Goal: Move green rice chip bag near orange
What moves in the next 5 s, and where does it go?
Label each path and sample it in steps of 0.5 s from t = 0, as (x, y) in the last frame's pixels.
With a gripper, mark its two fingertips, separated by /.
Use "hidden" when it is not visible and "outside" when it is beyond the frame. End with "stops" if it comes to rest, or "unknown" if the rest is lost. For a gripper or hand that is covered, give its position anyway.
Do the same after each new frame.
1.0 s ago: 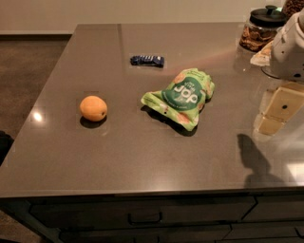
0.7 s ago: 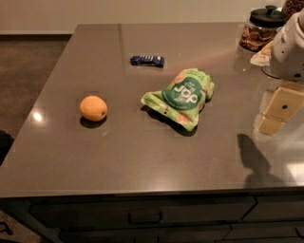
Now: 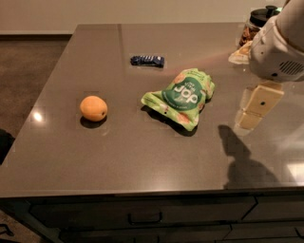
green rice chip bag: (181, 98) (181, 98) (181, 98) (181, 98) (181, 98) (180, 98) (179, 96) (174, 99) (167, 104) (161, 108) (155, 110)
robot gripper: (229, 60)/(240, 133) (211, 61)/(225, 129) (189, 66)/(212, 127) (178, 66)/(208, 123) (170, 66)/(204, 118) (169, 77)/(196, 113) (171, 84)/(189, 106) (168, 87)/(180, 104) (162, 90)/(172, 107) (156, 94)/(163, 112) (150, 95)/(156, 112)

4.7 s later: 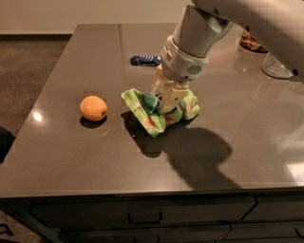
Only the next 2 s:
green rice chip bag: (160, 110) (152, 110) (145, 110) (139, 113) (134, 123)
robot gripper: (154, 95)/(161, 112) (147, 95)/(153, 112) (140, 95)/(146, 113) (133, 93)/(141, 115) (127, 88)/(142, 121)

